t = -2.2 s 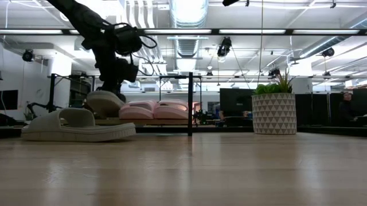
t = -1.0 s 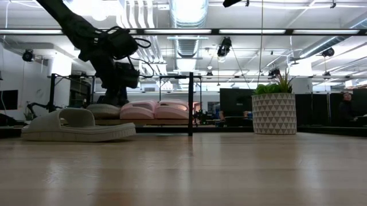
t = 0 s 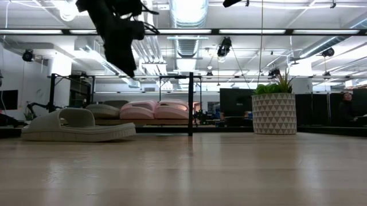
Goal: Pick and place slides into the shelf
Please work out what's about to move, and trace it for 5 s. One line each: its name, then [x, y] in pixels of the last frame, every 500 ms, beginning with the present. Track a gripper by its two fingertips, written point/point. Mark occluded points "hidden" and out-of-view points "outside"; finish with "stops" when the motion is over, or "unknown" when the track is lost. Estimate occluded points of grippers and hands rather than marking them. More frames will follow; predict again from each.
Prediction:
beige slide sandal: [77, 126] [77, 126] [77, 126] [77, 126] [74, 124] [72, 108] [81, 74] [90, 41] [91, 49] [89, 69] [87, 85]
robot's left gripper: [134, 76]/[135, 70] [105, 82]/[110, 77] [82, 98]/[90, 102] [74, 108]/[79, 118] [71, 112]/[72, 120] [62, 106]/[61, 106] [83, 70]/[83, 70] [110, 36]/[110, 36] [108, 35]/[108, 35] [106, 64]/[106, 64] [102, 79]/[102, 79]
robot's right gripper: [225, 6]/[226, 6] [227, 15]/[227, 14] [229, 21]/[229, 20] stops

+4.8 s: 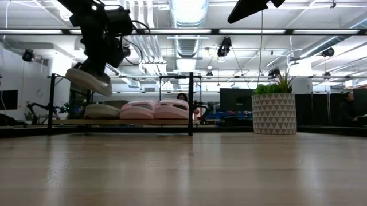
beige slide sandal: [107, 110] [107, 110] [107, 110] [110, 110] [115, 110] stops
beige slide sandal: [88, 82] [85, 89] [83, 97] [82, 104] [85, 110] stops
robot's left gripper: [102, 74]/[102, 74] [98, 80]/[98, 80] [97, 87]/[97, 87] [99, 95]/[99, 95] [101, 100]/[98, 102] [106, 89]/[100, 98] [126, 54]/[126, 57] [142, 13]/[140, 9] [140, 26]/[140, 26] [107, 20]/[106, 20] [87, 30]/[87, 30]
robot's right gripper: [229, 22]/[229, 21] [230, 24]/[230, 23] [230, 24]/[230, 23] [230, 24]/[230, 23] [230, 24]/[230, 23] [230, 24]/[230, 23] [230, 24]/[230, 22] [229, 23]/[229, 22] [230, 24]/[230, 23] [230, 25]/[230, 24] [231, 29]/[232, 28]

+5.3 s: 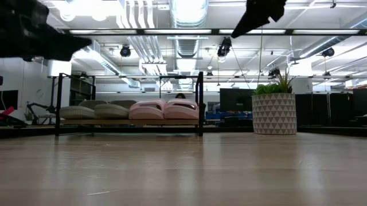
robot's left gripper: [89, 41]/[89, 41] [89, 49]/[89, 49] [90, 52]/[90, 52] [91, 54]/[91, 54] [92, 56]/[92, 56] [90, 63]/[90, 63] [83, 50]/[83, 50] [84, 60]/[84, 60] [83, 43]/[83, 43] stops
robot's right gripper: [232, 34]/[232, 33] [216, 42]/[215, 43] [218, 46]/[218, 46] [278, 23]/[278, 23] [292, 43]/[292, 43] [290, 55]/[290, 55] stops

